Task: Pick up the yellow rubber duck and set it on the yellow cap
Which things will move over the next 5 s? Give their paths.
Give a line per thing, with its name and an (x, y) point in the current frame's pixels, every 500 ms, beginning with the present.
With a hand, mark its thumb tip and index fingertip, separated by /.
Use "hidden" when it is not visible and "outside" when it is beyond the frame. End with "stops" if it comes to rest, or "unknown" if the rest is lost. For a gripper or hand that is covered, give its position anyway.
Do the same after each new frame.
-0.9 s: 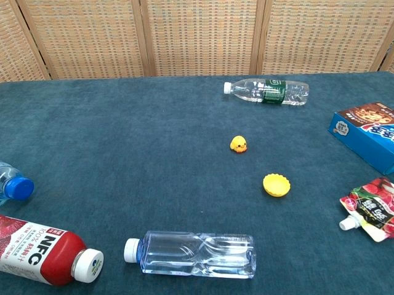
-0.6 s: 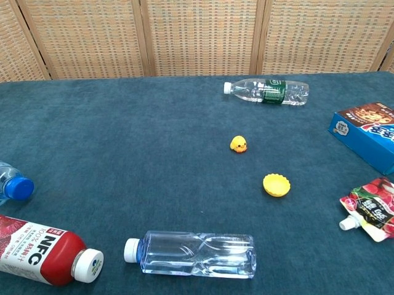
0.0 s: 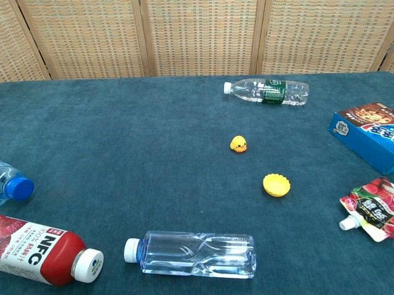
yellow rubber duck: (238, 144) (238, 144) (238, 144) (238, 144) (238, 144) (239, 145) (241, 146) (245, 147) (258, 152) (266, 167) (274, 179)
five-fingered robot hand: outside (393, 109)/(372, 47) (282, 121)/(263, 91) (253, 138)/(240, 117) (240, 147)/(229, 131) (240, 150)/(231, 136) (244, 153)/(236, 140) (246, 154)/(239, 142) (261, 159)/(251, 145) (270, 176)/(258, 160) (278, 187)/(266, 171)

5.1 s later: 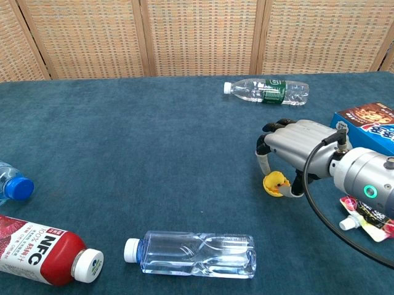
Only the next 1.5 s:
five-fingered robot hand: (280, 189)/(267, 173) (281, 182)/(263, 160) (318, 168)/(291, 122) (368, 155)/(339, 92)

